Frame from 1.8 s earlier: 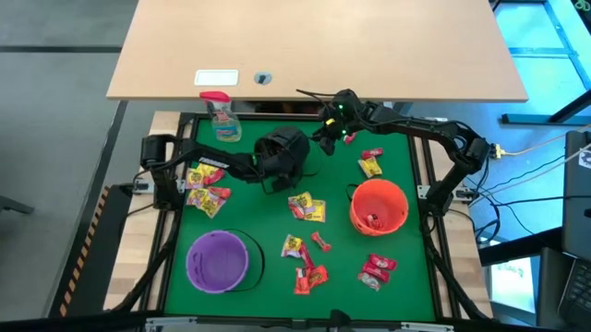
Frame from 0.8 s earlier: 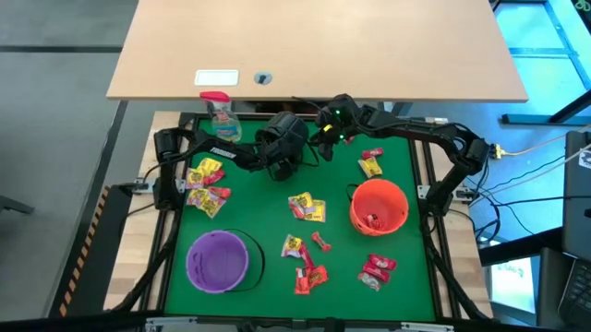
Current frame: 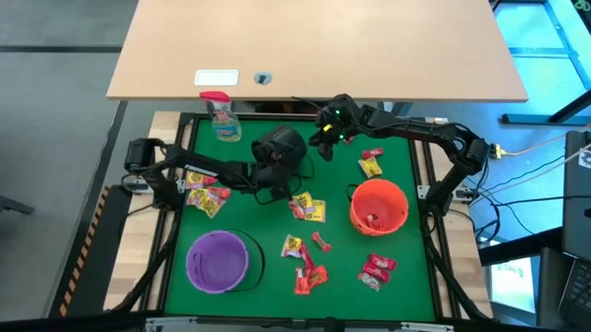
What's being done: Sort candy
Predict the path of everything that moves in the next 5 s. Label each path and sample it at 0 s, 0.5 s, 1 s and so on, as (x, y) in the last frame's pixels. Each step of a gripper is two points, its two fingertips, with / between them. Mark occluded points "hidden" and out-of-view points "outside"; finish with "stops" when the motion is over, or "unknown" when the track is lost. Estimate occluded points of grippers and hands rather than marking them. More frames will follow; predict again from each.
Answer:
black bucket: (279, 148) (278, 148) (276, 139) (276, 137) (278, 138) stops
robot's left gripper: (285, 162)/(285, 162) (277, 160)/(278, 164) (275, 150)/(278, 158) (272, 154)/(276, 161) (274, 155)/(277, 162) (273, 154)/(277, 162) (280, 159)/(284, 167) (281, 164)/(284, 171) (273, 171)/(276, 178) (262, 168)/(265, 175) (264, 165)/(268, 172)
robot's right gripper: (308, 144)/(309, 140) (307, 146)/(308, 142) (306, 142)/(307, 137) (297, 124)/(298, 120) (294, 129)/(295, 125) (297, 129)/(297, 128) (300, 126)/(303, 119) (291, 139)/(294, 128) (283, 144)/(287, 134) (277, 149)/(281, 138) (279, 146)/(283, 137)

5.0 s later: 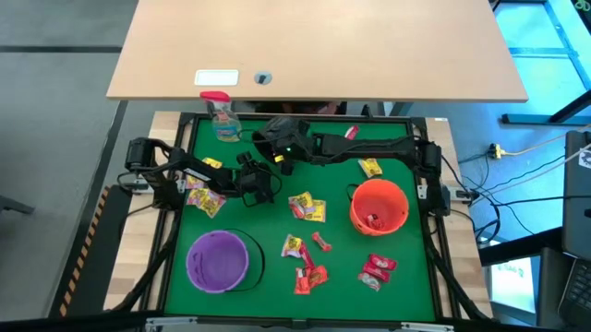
robot's left gripper: (264, 165)/(268, 172) (272, 159)/(276, 166) (275, 150)/(280, 157) (279, 154)/(284, 164) (277, 157)/(284, 167) (265, 151)/(274, 160) (270, 150)/(279, 160) (269, 153)/(278, 163) (270, 151)/(277, 162) (269, 144)/(277, 154) (271, 148)/(277, 159)
robot's right gripper: (279, 146)/(283, 137) (282, 143)/(283, 141) (279, 142)/(279, 141) (280, 144)/(280, 144) (278, 140)/(278, 140) (278, 139)/(278, 139) (284, 134)/(284, 134) (287, 133)/(287, 133) (276, 140)/(276, 140) (273, 145)/(273, 145) (273, 145)/(273, 145)

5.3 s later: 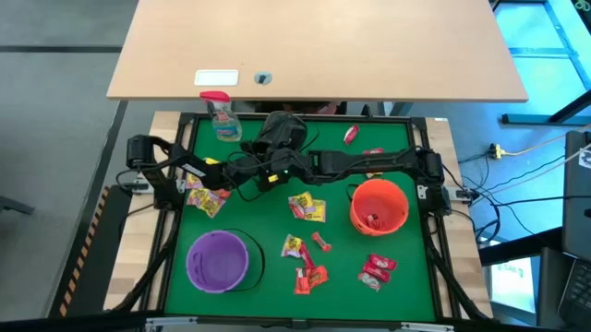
black bucket: (282, 136) (282, 139) (281, 144) (276, 150) (274, 144) (278, 142) (283, 150) stops
pink and white candy: hidden hidden hidden hidden (272, 156) (271, 160) (268, 160) (269, 160) (274, 160) (291, 165) (307, 174)
red candy: hidden hidden hidden hidden (274, 158) (279, 157) (284, 167) stops
robot's left gripper: (271, 150)/(276, 159) (273, 153)/(274, 156) (275, 158)/(275, 158) (270, 156)/(270, 156) (266, 159)/(266, 159) (265, 166)/(265, 166) (260, 165)/(260, 165) (263, 164)/(263, 164) (266, 166)/(266, 166) (285, 164)/(285, 164) (299, 178)/(299, 178)
robot's right gripper: (272, 146)/(272, 146) (272, 147)/(272, 147) (277, 139)/(277, 139) (281, 131)/(281, 131) (282, 114)/(282, 114) (288, 113)/(288, 113) (286, 129)/(286, 129) (292, 128)/(293, 127) (300, 119)/(305, 110) (346, 113)/(351, 104) (331, 169)/(333, 158)

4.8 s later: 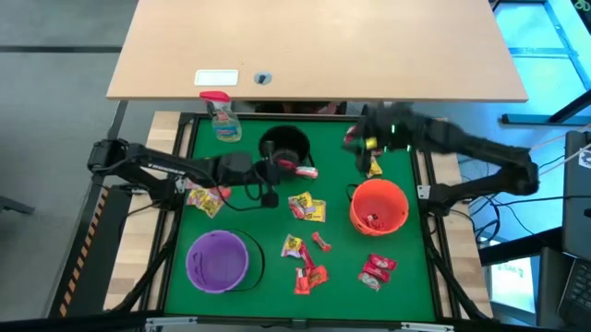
pink and white candy: (307, 172) (307, 179) (305, 184) (304, 186) (305, 186) (306, 186) (307, 187) (313, 187) (339, 188) (363, 194) (376, 202)
robot's left gripper: (298, 173)/(298, 173) (298, 182)/(298, 182) (297, 183)/(297, 183) (295, 184)/(295, 184) (295, 180)/(295, 180) (298, 186)/(298, 186) (298, 186)/(298, 187) (294, 176)/(294, 185) (274, 163)/(275, 173) (272, 157)/(274, 167) (271, 156)/(273, 165)
robot's right gripper: (340, 148)/(343, 138) (319, 185)/(320, 173) (305, 194)/(305, 182) (306, 192)/(306, 179) (304, 194)/(306, 172) (303, 191)/(305, 175) (303, 191)/(303, 185) (308, 186)/(308, 181) (336, 185)/(336, 180) (365, 197)/(365, 193) (376, 209)/(376, 204)

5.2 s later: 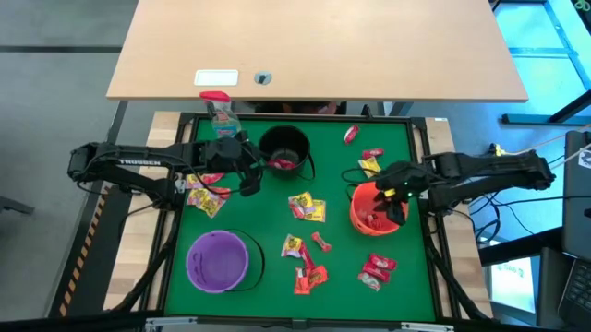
pink and white candy: (380, 205) (367, 212) (362, 215) stops
robot's left gripper: (269, 157)/(271, 166) (259, 159)/(261, 169) (221, 155)/(227, 161) (213, 157)/(220, 161) (212, 165)/(218, 168) (214, 166)/(214, 166) (212, 162)/(212, 162) (204, 166)/(213, 171) (203, 169)/(214, 176) (211, 167)/(213, 168) (217, 159)/(217, 159)
robot's right gripper: (373, 211)/(374, 202) (365, 201)/(365, 187) (338, 203)/(337, 187) (327, 200)/(325, 184) (327, 199)/(325, 183) stops

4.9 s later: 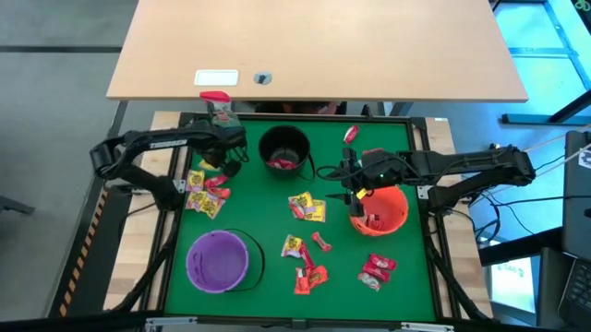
yellow candy packet: (210, 163) (217, 209) (221, 248) (225, 263) (229, 267) stops
robot's left gripper: (216, 161)/(216, 161) (225, 203)/(225, 203) (223, 250)/(223, 250) (224, 255)/(221, 264) (228, 220)/(226, 231) (231, 189)/(232, 200) (245, 196)/(244, 207) (250, 191)/(249, 202) (250, 184)/(250, 195) stops
robot's right gripper: (325, 196)/(324, 179) (325, 195)/(323, 179) (324, 194)/(323, 177) (316, 208)/(314, 193) (306, 218)/(303, 203) (295, 221)/(294, 207) (296, 213)/(297, 200) (297, 213)/(299, 200) (295, 218)/(298, 205) (294, 213)/(295, 208) (292, 212)/(293, 206)

